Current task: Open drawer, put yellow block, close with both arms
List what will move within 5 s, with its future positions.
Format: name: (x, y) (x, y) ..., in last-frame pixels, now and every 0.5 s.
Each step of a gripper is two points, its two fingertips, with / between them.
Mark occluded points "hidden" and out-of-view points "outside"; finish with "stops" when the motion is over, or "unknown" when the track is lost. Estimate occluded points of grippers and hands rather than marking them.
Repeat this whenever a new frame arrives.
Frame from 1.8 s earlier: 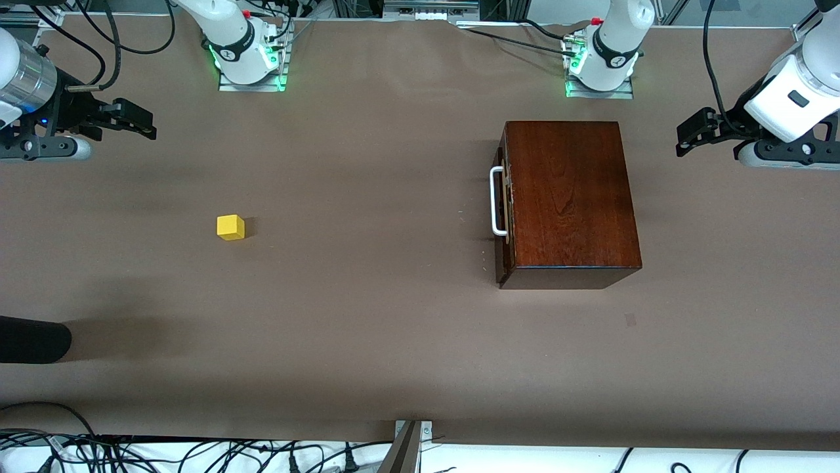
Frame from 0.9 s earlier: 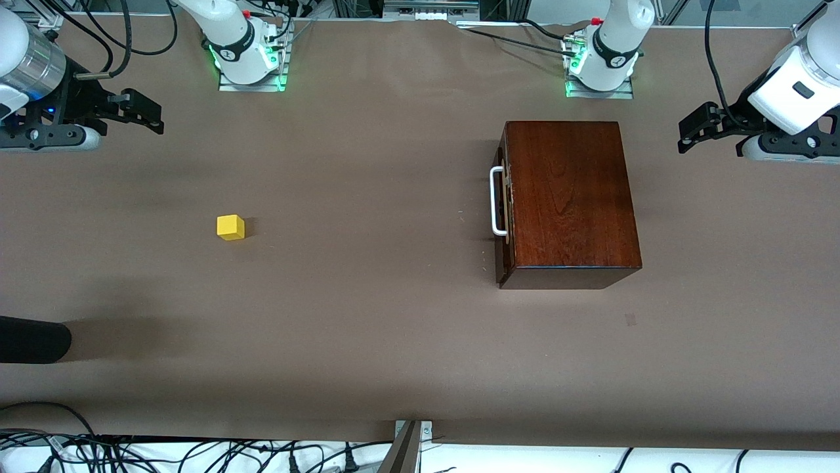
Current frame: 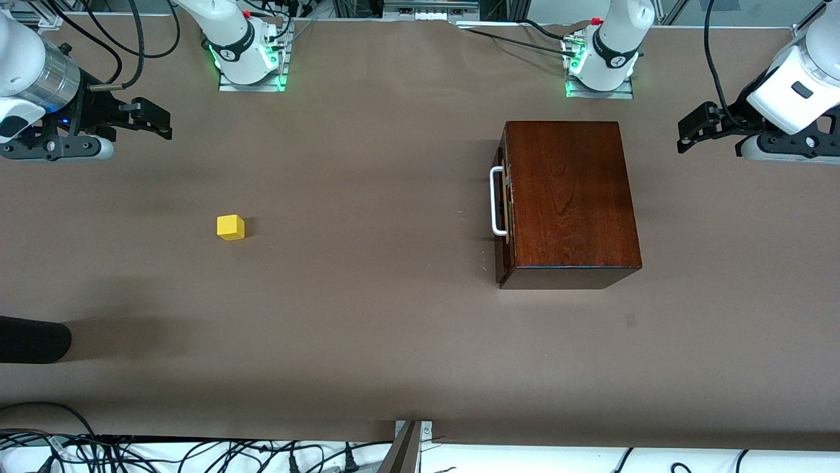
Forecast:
robot's left gripper: (681, 147)/(735, 150) (682, 147)/(736, 150) (682, 147)/(736, 150) (682, 147)/(736, 150) (682, 147)/(736, 150) (682, 147)/(736, 150) (658, 150)/(712, 156) (577, 157)/(629, 162) (488, 155)/(536, 154) (456, 170)/(498, 168) (456, 183)/(495, 181)
robot's right gripper: (117, 136)/(168, 135) (117, 135)/(168, 134) (116, 133)/(167, 132) (108, 132)/(159, 132) (100, 136)/(151, 137) (104, 148)/(154, 148) (107, 153)/(157, 153) (111, 161)/(161, 162) stops

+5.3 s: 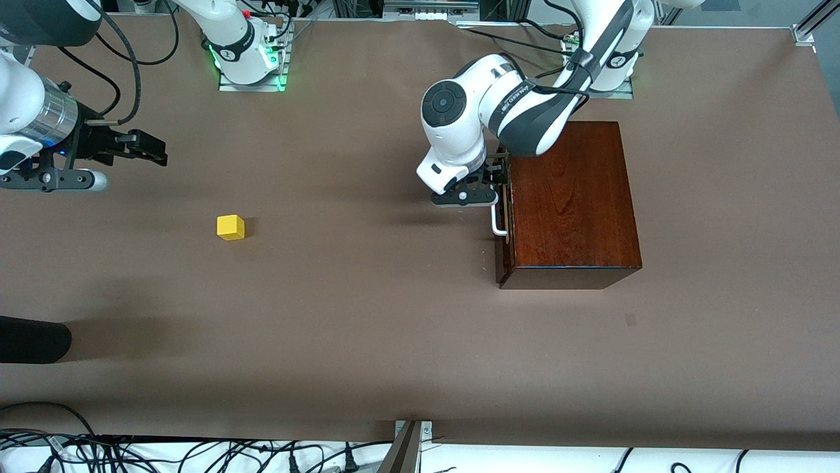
wooden drawer with white handle: (562, 202) (562, 202) (562, 202) (562, 202) (561, 202) (553, 202) (543, 202) (534, 202) (522, 201) (514, 201) (506, 201)
robot's left gripper: (455, 188)/(493, 186) (456, 195)/(493, 194) (459, 200)/(496, 198) (461, 203)/(498, 201) (457, 206)/(494, 203) (447, 205)/(483, 201) (438, 203)/(474, 198) (428, 202)/(464, 197) (416, 201)/(452, 197) (408, 200)/(444, 196) (401, 200)/(437, 196)

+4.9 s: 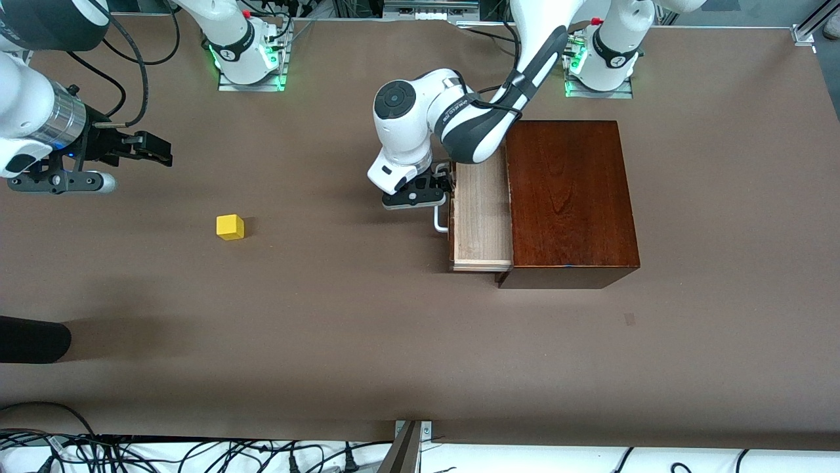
robot's left gripper: (402, 200)/(438, 196) (400, 200)/(436, 197) (400, 201)/(436, 197) (400, 201)/(436, 197) (396, 200)/(433, 196) (392, 199)/(429, 195) (394, 193)/(430, 188) (386, 172)/(423, 167) (418, 170)/(460, 159) (488, 169)/(535, 157) (585, 160)/(637, 155)
robot's right gripper: (119, 161)/(168, 161) (120, 162)/(169, 162) (120, 162)/(169, 162) (125, 164)/(173, 164) (151, 178)/(195, 178) (177, 188)/(216, 189) (196, 202)/(232, 202) (199, 213)/(234, 211) (206, 225)/(240, 221) (215, 226)/(237, 224) (216, 228)/(235, 226)

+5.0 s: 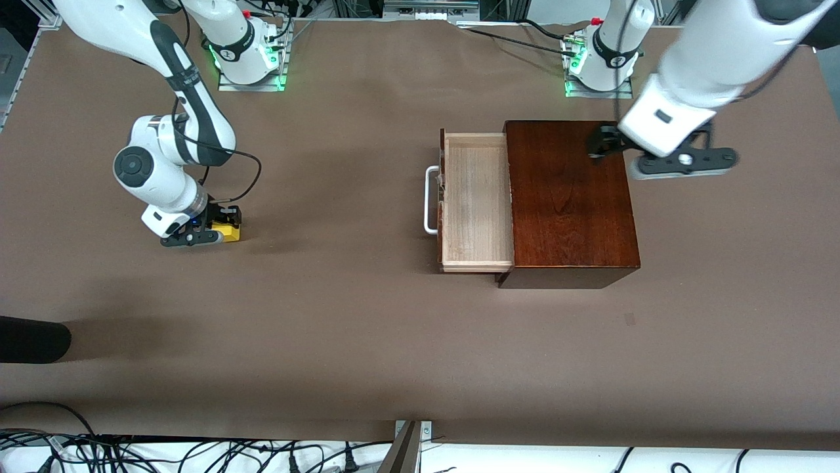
yellow block: (226, 229) (201, 207) (231, 179) (322, 158) (414, 137) (449, 147) (471, 164) (470, 178) (472, 186) stops
robot's left gripper: (592, 159)/(644, 155) (673, 159)/(727, 161) (703, 156)/(757, 158) (710, 156)/(764, 158) (726, 159)/(781, 159) stops
robot's right gripper: (215, 227)/(235, 225) (188, 203)/(210, 201) (220, 171)/(245, 174) (328, 138)/(351, 148) (417, 119)/(436, 133) (457, 130)/(470, 146) (472, 153)/(482, 171) (472, 171)/(480, 190) (475, 177)/(481, 195) (474, 173)/(484, 201) (464, 169)/(477, 202)

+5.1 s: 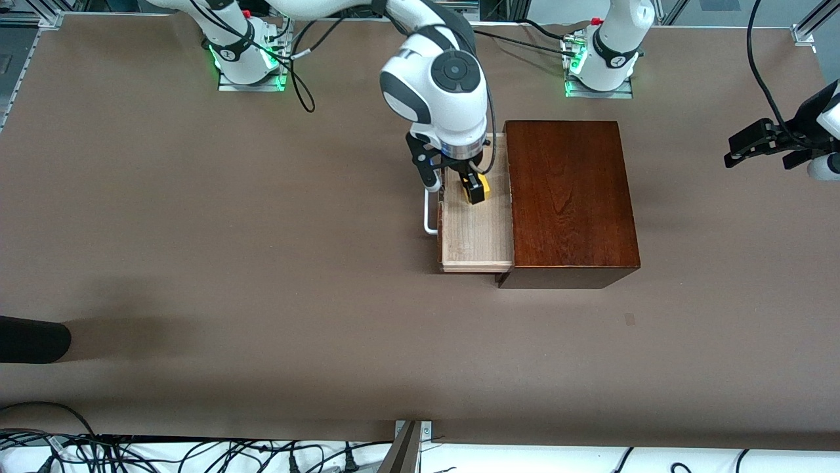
robot's left gripper: (729, 162)/(783, 162) (710, 169)/(763, 171) (673, 177)/(723, 178) (584, 166)/(633, 161) (489, 164)/(534, 148) (425, 182)/(460, 157) (391, 193)/(416, 170) (402, 187)/(405, 184) (418, 200)/(419, 200) (420, 202)/(421, 202) (427, 203)/(427, 203)
robot's right gripper: (458, 165)/(473, 198) (391, 125)/(424, 154) (301, 115)/(347, 132) (208, 111)/(262, 114) (147, 105)/(202, 103) (139, 106)/(196, 103) (130, 115)/(185, 110) (88, 128)/(143, 117) (78, 137)/(133, 125) (81, 142)/(135, 131) (72, 153)/(126, 143)

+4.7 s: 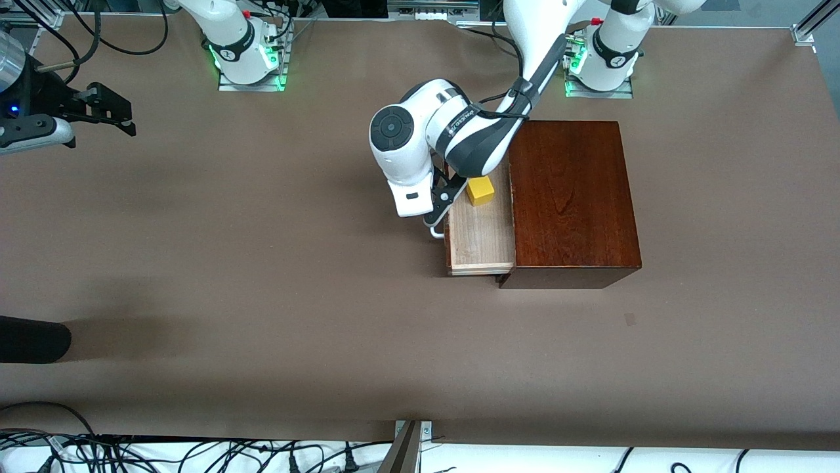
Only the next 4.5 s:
wooden drawer with white handle: (503, 204) (515, 204) (562, 202) stops
robot's left gripper: (423, 204)/(423, 204) (435, 203)/(435, 203) (486, 209)/(486, 209) (487, 207)/(487, 207) (470, 187)/(492, 168) (554, 176)/(596, 153) (637, 160)/(687, 151) (677, 152)/(730, 151) (677, 150)/(731, 150) unknown
robot's right gripper: (77, 143)/(132, 132) (65, 166)/(119, 159) (56, 162)/(111, 161) (63, 150)/(118, 148) (73, 151)/(127, 149) (76, 160)/(130, 158) stops

